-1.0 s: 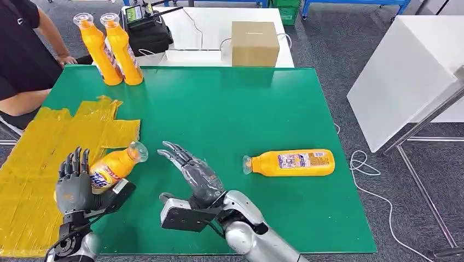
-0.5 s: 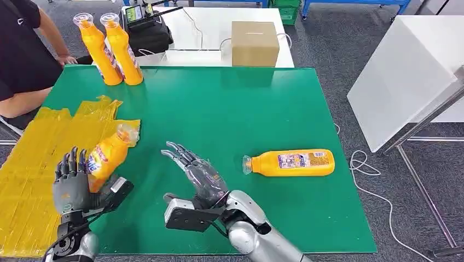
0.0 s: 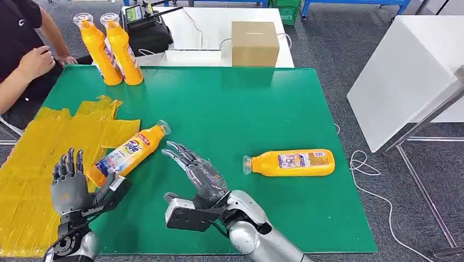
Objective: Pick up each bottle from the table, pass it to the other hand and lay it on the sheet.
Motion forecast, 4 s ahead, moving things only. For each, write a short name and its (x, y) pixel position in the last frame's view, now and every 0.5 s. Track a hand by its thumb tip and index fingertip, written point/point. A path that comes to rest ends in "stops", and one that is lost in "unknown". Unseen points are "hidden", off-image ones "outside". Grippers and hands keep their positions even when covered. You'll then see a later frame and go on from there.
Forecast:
orange detergent bottle: (127, 154) (128, 154) (87, 132) (60, 56) (80, 51) stops
orange detergent bottle: (291, 163) (291, 163) (291, 163) (291, 163) (291, 163) (291, 159) (291, 156) (248, 140) (180, 141)
left robot hand: (112, 173)/(80, 151) (93, 172)/(57, 148) (49, 200)/(59, 157) (51, 200)/(64, 153) (54, 195)/(71, 145) (60, 189)/(78, 140) (65, 185)/(85, 139) (88, 184)/(99, 138) (116, 182)/(102, 139)
right robot hand: (165, 195)/(162, 151) (170, 196)/(168, 151) (254, 199)/(274, 155) (302, 194)/(323, 150) (304, 172)/(322, 137) (297, 169)/(308, 144) (295, 166)/(303, 146) (259, 159)/(264, 132) (207, 159)/(201, 130)
human hand on the left: (45, 48)/(50, 48) (109, 142)/(119, 149) (75, 124)/(75, 134) (64, 68)/(78, 75) (60, 48)/(68, 51) outside outside outside outside

